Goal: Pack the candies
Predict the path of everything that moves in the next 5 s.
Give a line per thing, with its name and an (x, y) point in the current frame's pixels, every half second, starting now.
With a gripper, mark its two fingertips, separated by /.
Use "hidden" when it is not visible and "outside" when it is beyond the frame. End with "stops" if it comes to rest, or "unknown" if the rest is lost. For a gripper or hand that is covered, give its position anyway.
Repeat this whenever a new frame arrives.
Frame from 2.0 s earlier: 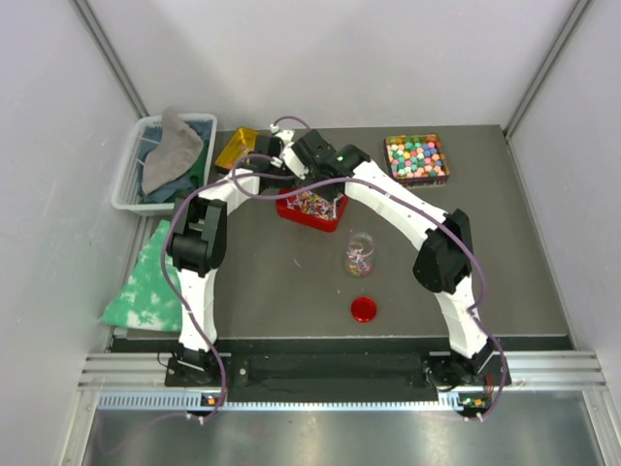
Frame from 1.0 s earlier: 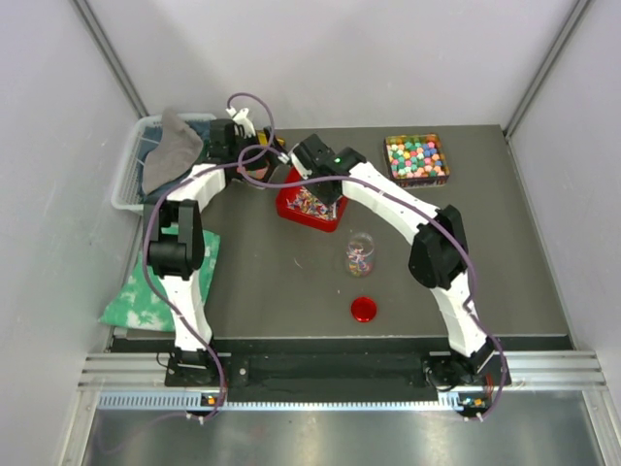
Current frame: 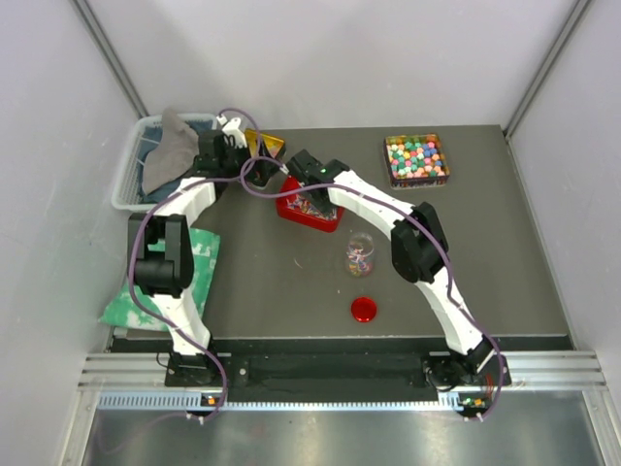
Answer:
metal scoop: hidden hidden hidden hidden hidden (281, 160) (300, 172) (305, 174) (306, 174) (307, 172) hidden
robot's left gripper: (258, 168)/(281, 167) (255, 170)/(278, 169) (254, 170)/(277, 169) (263, 166)/(282, 168) (273, 162)/(288, 164) (284, 162)/(293, 162) (306, 170)/(310, 168) (313, 163)/(313, 163) (319, 173)/(318, 169) (318, 167)/(318, 164) (320, 165)/(319, 163)
robot's right gripper: (331, 209)/(337, 203) (333, 208)/(338, 202) (339, 202)/(339, 201) (337, 201)/(338, 200) (343, 181)/(343, 181) (344, 195)/(344, 195) (337, 194)/(338, 194) (338, 193)/(339, 192) (339, 191)/(339, 191) (340, 187)/(341, 186) (341, 177)/(341, 177)

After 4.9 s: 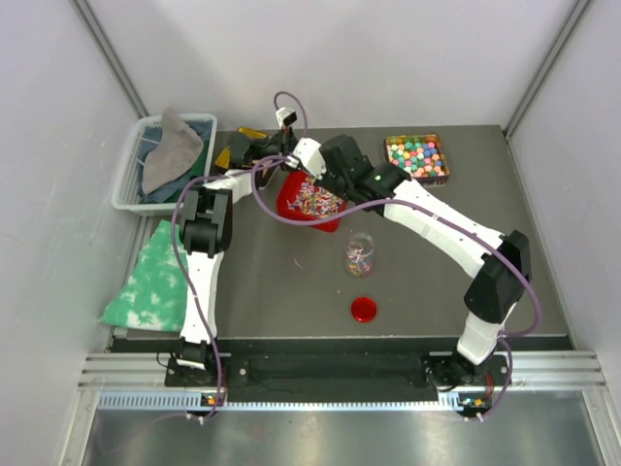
metal scoop: hidden hidden hidden (351, 179) (349, 183) (346, 183) (339, 178) (334, 175) (329, 174) hidden hidden
robot's left gripper: (320, 166)/(319, 163) (323, 166)/(322, 164) (325, 168)/(325, 166) (333, 171)/(333, 170) (332, 172)/(332, 171) (331, 170)/(330, 169) (331, 168)/(330, 167) (329, 166)/(329, 165) (328, 167)/(328, 164) (306, 142)/(303, 136) (293, 85)/(292, 92)
robot's right gripper: (341, 179)/(341, 179) (340, 170)/(341, 166) (333, 175)/(342, 156) (343, 165)/(352, 148) (344, 181)/(352, 164) (353, 193)/(361, 177) (352, 196)/(359, 185) (350, 182)/(351, 179) (350, 181)/(351, 180) (363, 175)/(364, 173) (368, 168)/(369, 167)

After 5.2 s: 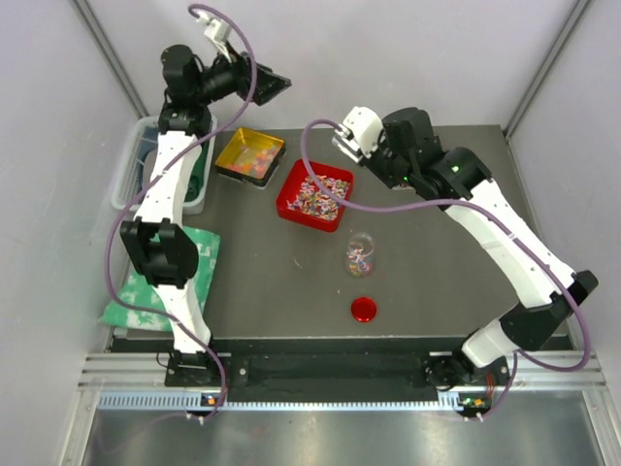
red candy tray: (314, 196) (314, 196) (314, 196) (318, 196) (309, 191) (305, 183) (310, 196) (306, 200) stops
robot's left gripper: (274, 73)/(290, 82) (277, 184)/(299, 189) (279, 182)/(296, 187) (294, 179)/(295, 180) (289, 171)/(289, 171) (293, 153)/(293, 153) (302, 166)/(302, 166) (296, 171)/(296, 171) (295, 169)/(295, 169) (290, 167)/(290, 167) (297, 171)/(297, 171)
robot's right gripper: (379, 164)/(380, 162) (383, 155)/(384, 153) (383, 156)/(385, 155) (378, 174)/(379, 172) (376, 185)/(376, 183) (369, 174)/(369, 172) (370, 171)/(369, 170) (363, 183)/(362, 182) (355, 184)/(354, 184) (346, 192)/(345, 191) (349, 197)/(348, 196)

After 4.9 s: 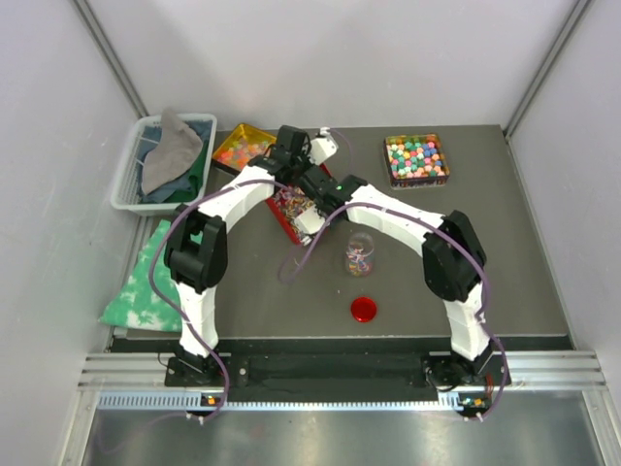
robot's left gripper: (296, 170)/(296, 170) (292, 171)/(292, 171) (288, 171)/(288, 171) stops
robot's right gripper: (350, 197)/(349, 196) (338, 207)/(337, 206) (334, 210)/(333, 208) (333, 213)/(333, 212) (324, 216)/(324, 214) (327, 220)/(327, 219) (325, 223)/(324, 221) (318, 222)/(317, 221) (318, 225)/(318, 224) (316, 231)/(316, 230) (316, 236)/(317, 235)

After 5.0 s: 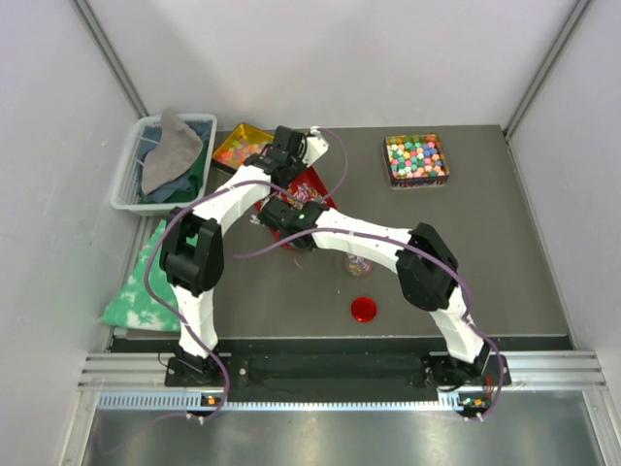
red candy tray: (296, 206) (296, 206) (300, 208) (310, 212) (316, 214) (317, 215) (314, 214) (313, 207) (312, 197) (310, 187) (308, 177)
robot's left gripper: (286, 175)/(286, 175) (285, 175)/(285, 175) (285, 177)/(285, 177) (290, 185)/(290, 185) (298, 187)/(298, 187) (299, 188)/(299, 188) (295, 188)/(295, 188) (292, 182)/(292, 182) (289, 178)/(289, 178) (285, 168)/(285, 168) (282, 163)/(282, 163)
robot's right gripper: (316, 236)/(316, 235) (310, 234)/(310, 233) (303, 231)/(304, 230) (303, 231)/(304, 230) (314, 231)/(315, 230) (328, 221)/(329, 219) (330, 221)/(331, 219) (329, 225)/(329, 224) (327, 224)/(328, 223) (329, 225)/(329, 224) (332, 220)/(333, 218)

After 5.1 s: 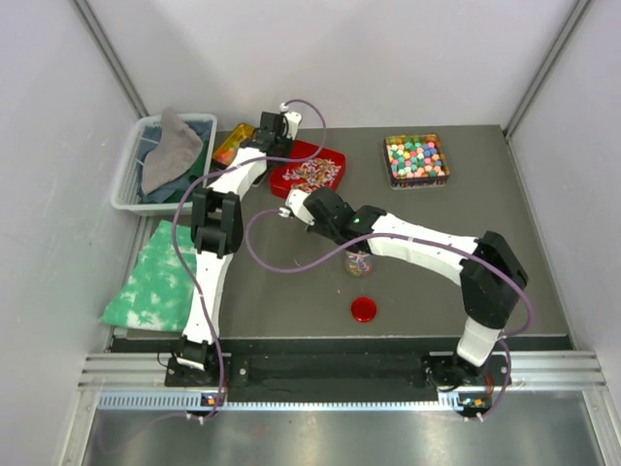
robot's left gripper: (283, 160)/(283, 160) (274, 156)/(295, 163) (268, 137)/(295, 147) (263, 163)/(289, 175) (264, 165)/(289, 178) (265, 173)/(290, 186) (265, 176)/(290, 189) (266, 180)/(290, 193) stops
robot's right gripper: (336, 220)/(337, 219) (365, 206)/(366, 205) (392, 239)/(393, 238) (404, 250)/(405, 249) (412, 254)/(412, 252) (417, 246)/(417, 244) (419, 243)/(419, 241) (419, 241)/(419, 240) (416, 236)/(415, 234) (415, 233)/(414, 231) (415, 231)/(414, 229)

